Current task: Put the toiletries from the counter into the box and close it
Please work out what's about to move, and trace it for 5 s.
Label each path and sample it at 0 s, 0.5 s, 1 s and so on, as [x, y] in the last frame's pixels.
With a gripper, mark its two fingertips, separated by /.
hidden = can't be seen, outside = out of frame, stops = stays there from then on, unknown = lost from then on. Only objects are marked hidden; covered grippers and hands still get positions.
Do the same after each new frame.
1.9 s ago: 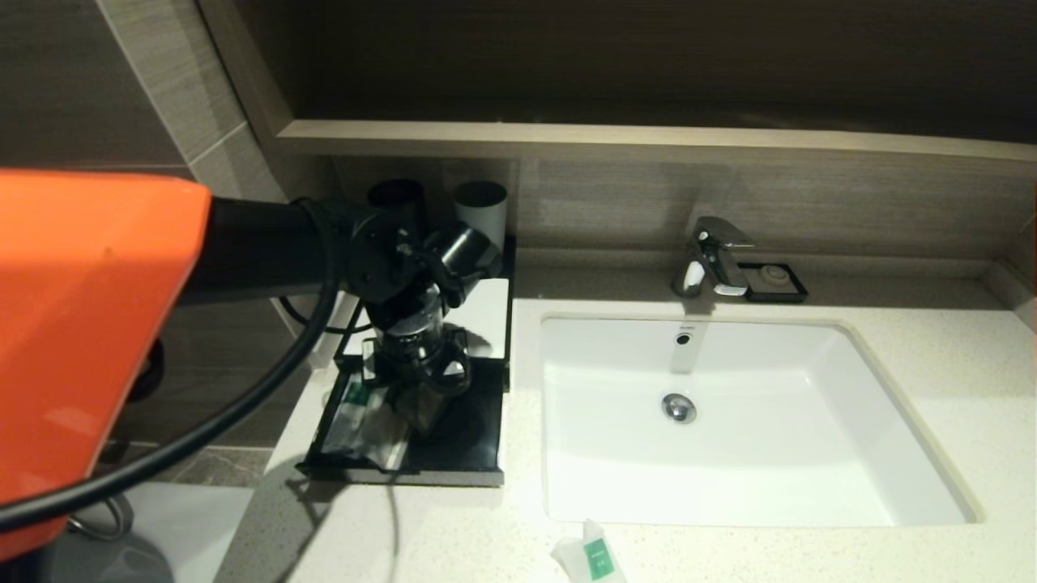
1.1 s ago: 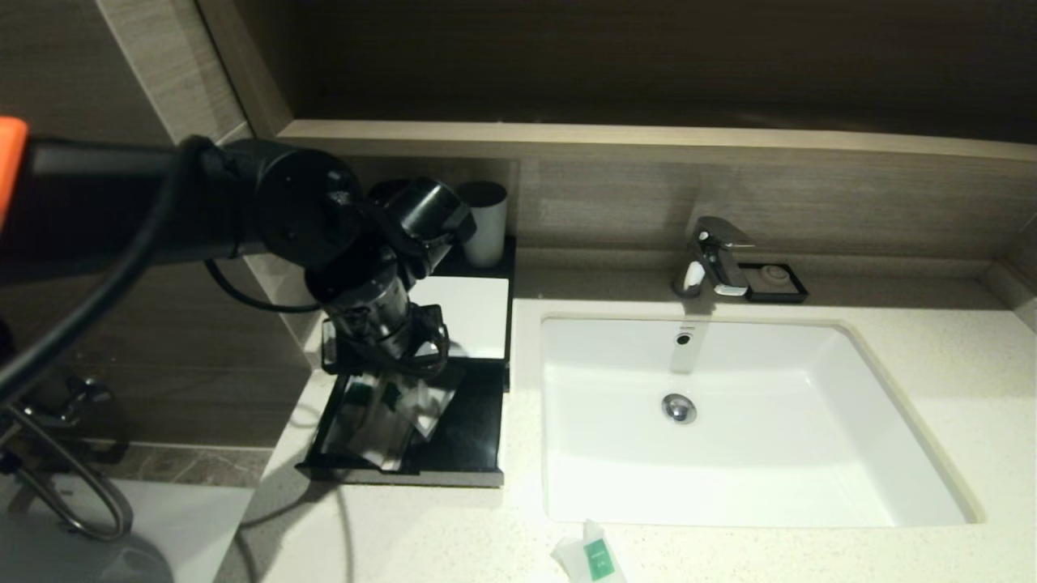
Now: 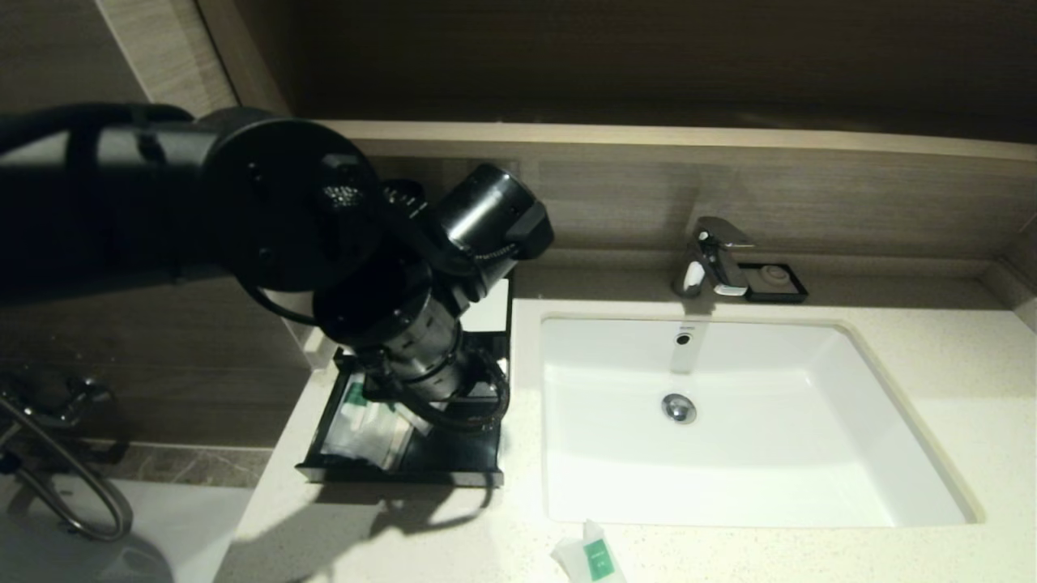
robot's left gripper: [460, 389]/[462, 389] [498, 421]/[501, 421] [529, 433]/[532, 433] [553, 462]/[556, 463] [578, 509]/[580, 510] [572, 537]/[575, 539] [577, 551]/[580, 553] [583, 569]/[585, 571] [583, 571]/[586, 573] [565, 557]/[604, 580] [545, 540]/outside

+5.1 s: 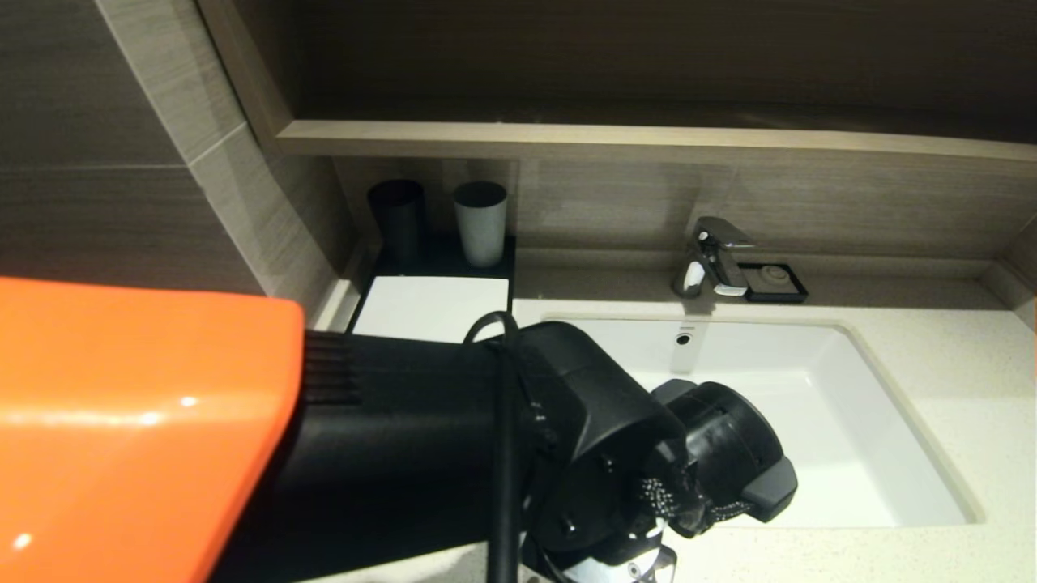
robot's left gripper: [544, 539]/outside [537, 533]/outside [534, 532]/outside [547, 525]/outside [545, 533]/outside [547, 534]/outside [546, 536]/outside [563, 552]/outside [589, 568]/[592, 570] [592, 564]/[594, 565] [572, 532]/[575, 533]

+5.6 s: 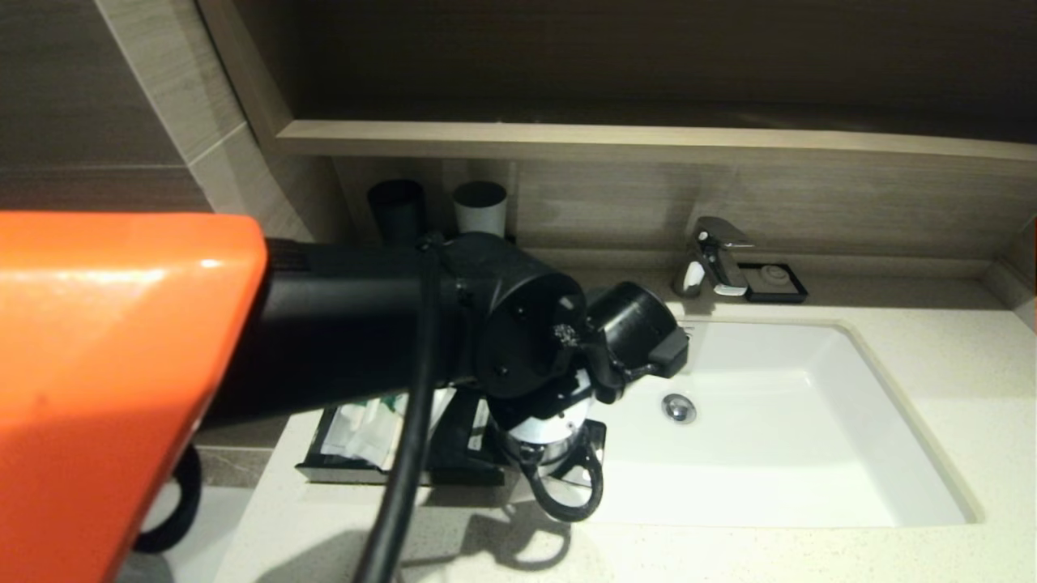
white toiletry packet with green label: [559, 484] [522, 450] [485, 416] [456, 398] [446, 410] [444, 416] [444, 424] stops
robot's left gripper: [535, 457]/[538, 458] [496, 401]/[498, 401] [458, 375]/[461, 375] [451, 381]/[454, 381] [433, 396]/[435, 395] [433, 404]/[435, 404] [438, 416]/[440, 416] [423, 418]/[452, 410] [396, 414]/[465, 394] [341, 414]/[437, 391] [336, 444]/[350, 442]

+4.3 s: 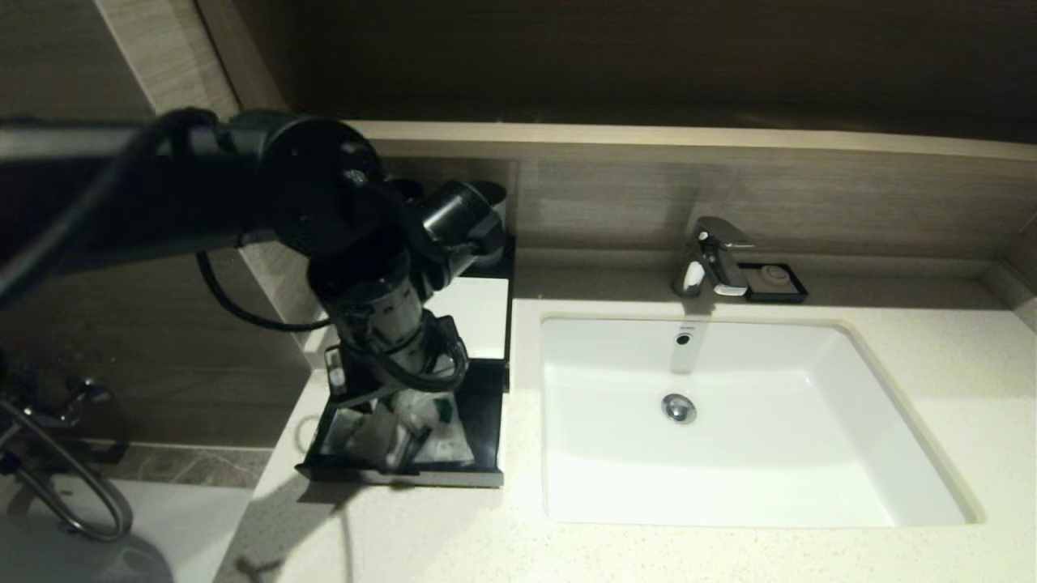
robot's left gripper: [366, 404]/[453, 380] [325, 434]/[383, 426] [342, 472]/[345, 471] [343, 493]/[346, 493] [351, 501]/[354, 501] [359, 507]/[361, 507] [375, 503]/[378, 503] [379, 502]/[381, 502] [360, 497]/[362, 497] [358, 494]/[361, 494] [355, 483]/[357, 483]

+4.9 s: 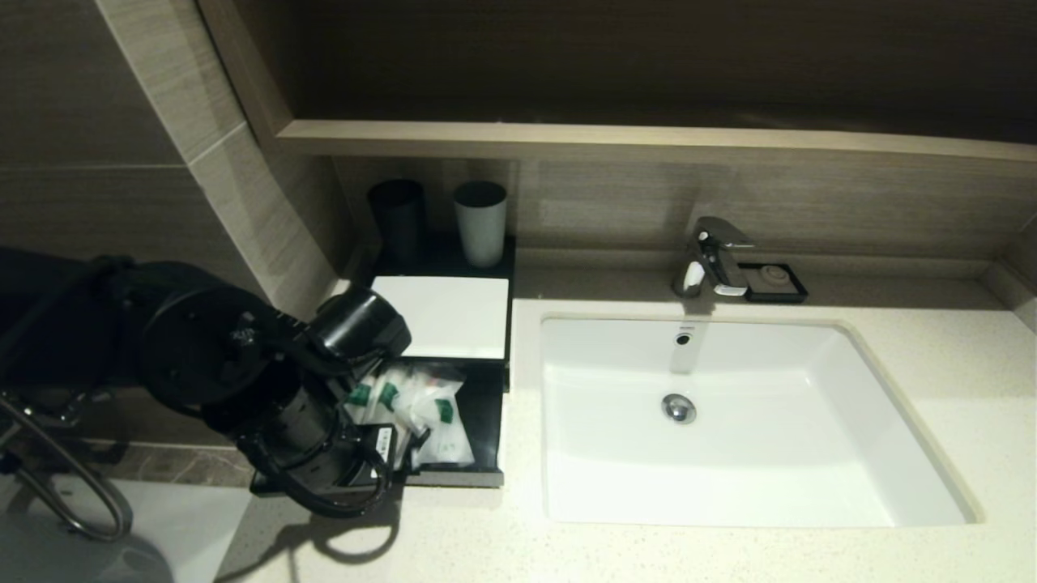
white toiletry packet with green label: [441, 426] [442, 417] [444, 408] [447, 393] [449, 384] [451, 374] [453, 365] hidden hidden hidden hidden
black box drawer: [410, 421] [412, 413] [413, 405] [417, 390] [418, 381] [420, 371] [422, 362] [424, 354] [426, 348] stops
robot's left gripper: [354, 485]/[356, 485] [366, 468]/[368, 468] [368, 458]/[371, 458] [381, 438]/[383, 438] [386, 430]/[388, 430] [390, 417]/[392, 416] [396, 407]/[398, 407] [396, 396]/[398, 395] [393, 391]/[395, 391] [397, 381]/[399, 380] [396, 378]/[398, 378]

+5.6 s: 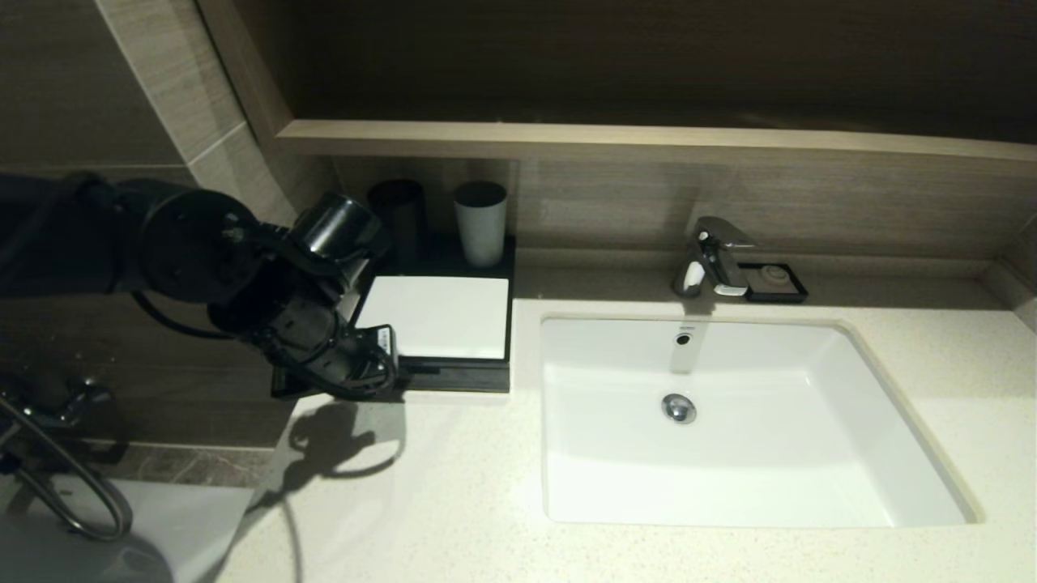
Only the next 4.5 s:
robot's left gripper: [365, 387]/[367, 387] [277, 387]/[280, 386] [222, 377]/[225, 376] [127, 373]/[130, 372] [27, 419]/[31, 419] outside outside outside outside outside

